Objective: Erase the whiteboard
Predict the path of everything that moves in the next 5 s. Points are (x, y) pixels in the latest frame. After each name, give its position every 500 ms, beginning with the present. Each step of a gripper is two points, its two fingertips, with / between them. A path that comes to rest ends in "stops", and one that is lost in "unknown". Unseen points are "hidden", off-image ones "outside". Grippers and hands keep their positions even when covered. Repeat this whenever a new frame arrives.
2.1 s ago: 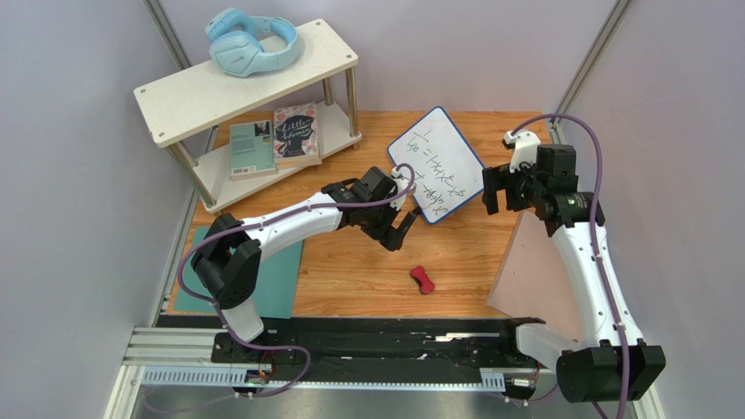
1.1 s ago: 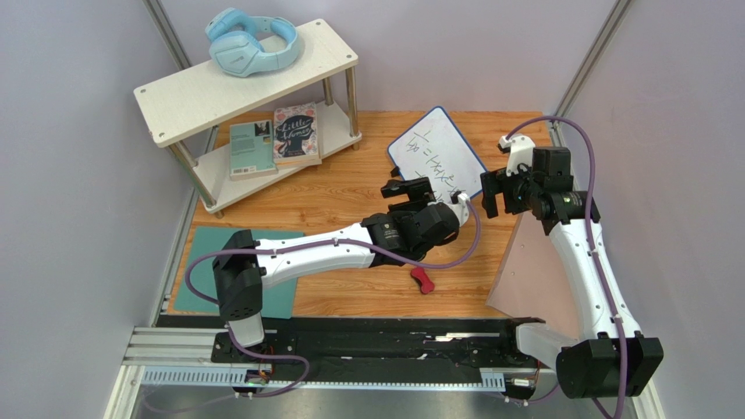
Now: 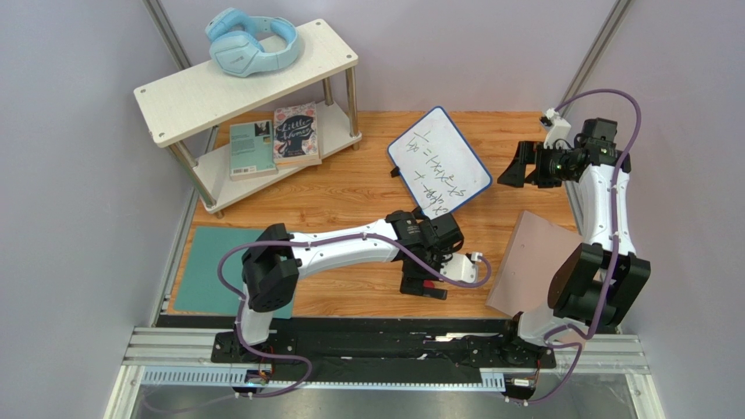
red eraser: (423, 279) (423, 279) (423, 278) (423, 261) (423, 258) (424, 256) (421, 252) hidden (410, 164) (407, 159) (405, 151)
robot's left gripper: (421, 260)/(415, 293) (429, 266)/(423, 294) (425, 263)/(419, 291) (426, 248)/(424, 270) (428, 246)/(427, 267) (424, 253)/(423, 268) (422, 256)/(422, 256) (408, 199)/(408, 199) (410, 171)/(410, 171) (408, 162)/(408, 162) (405, 152)/(405, 152)
robot's right gripper: (499, 180)/(524, 180) (498, 180)/(522, 181) (497, 183)/(521, 185) (497, 185)/(521, 187) (498, 185)/(523, 187) (499, 184)/(524, 188) (498, 184)/(522, 189) (492, 164)/(511, 169) (469, 161)/(481, 164) (469, 161)/(470, 162) (462, 160)/(462, 160)

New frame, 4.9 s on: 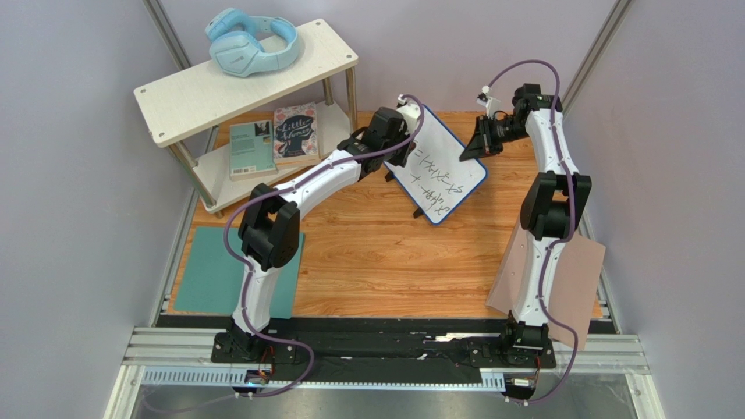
red eraser: (405, 151) hidden (411, 148) (427, 153) (437, 168) (392, 152) (413, 134) (421, 133) (400, 142) (422, 140) (409, 132)
robot's left gripper: (406, 153)/(406, 153) (403, 143)/(403, 143) (412, 145)/(412, 145) (431, 154)/(431, 154) (441, 170)/(441, 170) (392, 153)/(392, 153) (414, 137)/(414, 137) (427, 130)/(427, 130) (400, 143)/(400, 143) (432, 143)/(432, 143) (409, 132)/(409, 132)

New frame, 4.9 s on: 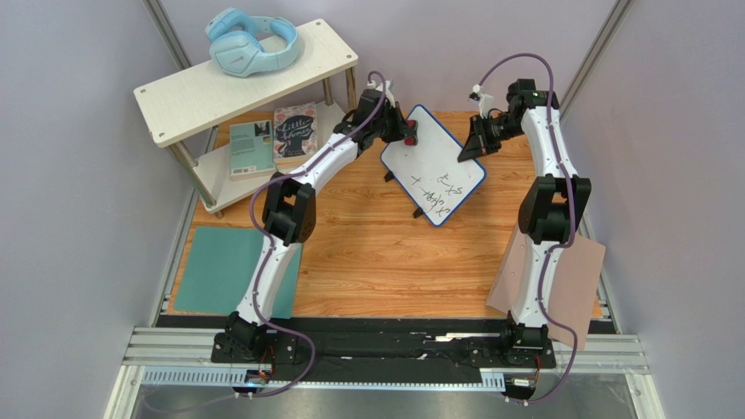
red eraser: (411, 133) (399, 130) (403, 145) (414, 160) (432, 171) (462, 220) (459, 227) (426, 186) (409, 170) (407, 170) (420, 182)
robot's left gripper: (412, 133)/(412, 133) (403, 128)/(403, 128) (405, 147)/(405, 147) (418, 162)/(418, 162) (430, 173)/(430, 173) (480, 228)/(480, 228) (460, 232)/(460, 232) (437, 194)/(437, 194) (409, 170)/(409, 170) (411, 170)/(411, 170) (422, 183)/(422, 183)

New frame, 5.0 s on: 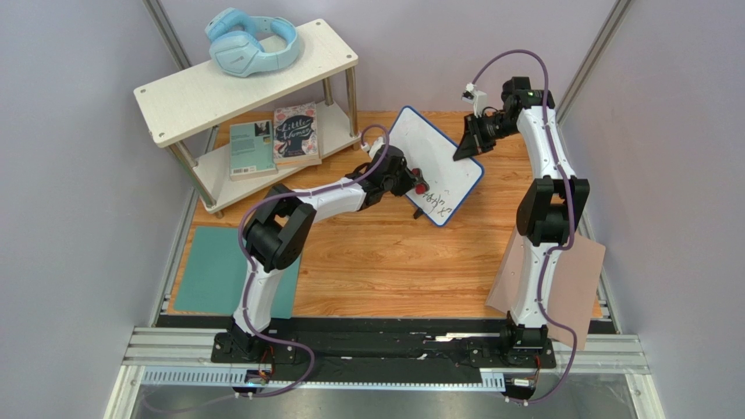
red eraser: (419, 182) (433, 194) (428, 208) (417, 193) (414, 184) (430, 189) (465, 239) (468, 243) hidden (449, 194) (448, 192)
robot's left gripper: (422, 182)/(422, 182) (436, 196)/(436, 196) (436, 214)/(436, 214) (413, 188)/(413, 188) (417, 184)/(417, 184) (431, 189)/(431, 189) (470, 240)/(470, 240) (473, 246)/(473, 246) (454, 223)/(454, 223) (448, 198)/(448, 198) (445, 181)/(445, 181)

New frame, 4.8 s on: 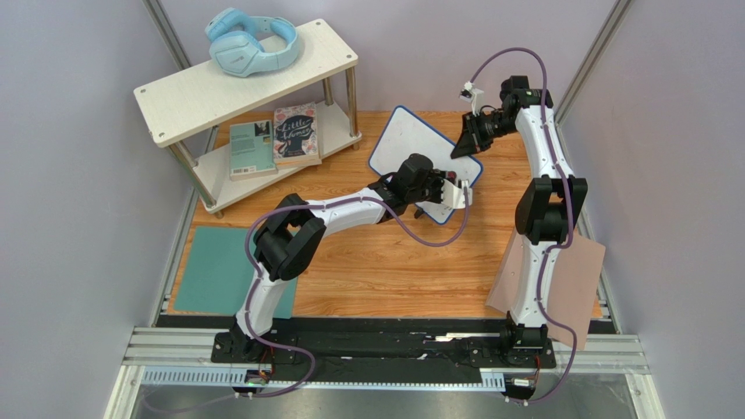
red eraser: (448, 184) (449, 209) (452, 223) (462, 213) (465, 204) (459, 205) (453, 202) hidden hidden hidden hidden
robot's left gripper: (444, 180)/(444, 180) (444, 198)/(444, 198) (446, 220)/(446, 220) (453, 210)/(453, 210) (466, 193)/(466, 193) (452, 201)/(452, 201) (447, 198)/(447, 198) (433, 195)/(433, 195) (422, 194)/(422, 194) (446, 178)/(446, 178) (432, 174)/(432, 174)

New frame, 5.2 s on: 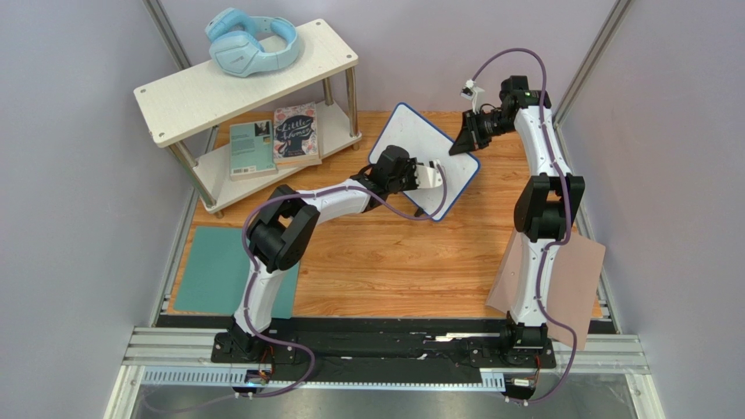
red eraser: hidden hidden hidden hidden (453, 180) (454, 199) (449, 210) (448, 212) hidden hidden hidden
robot's left gripper: (409, 172)/(409, 172) (399, 178)/(399, 178) (399, 190)/(399, 190) (420, 172)/(420, 172) (453, 178)/(453, 178) (451, 195)/(451, 195) (445, 202)/(445, 202) (438, 207)/(438, 207) (429, 206)/(429, 206) (426, 198)/(426, 198) (406, 157)/(406, 157)

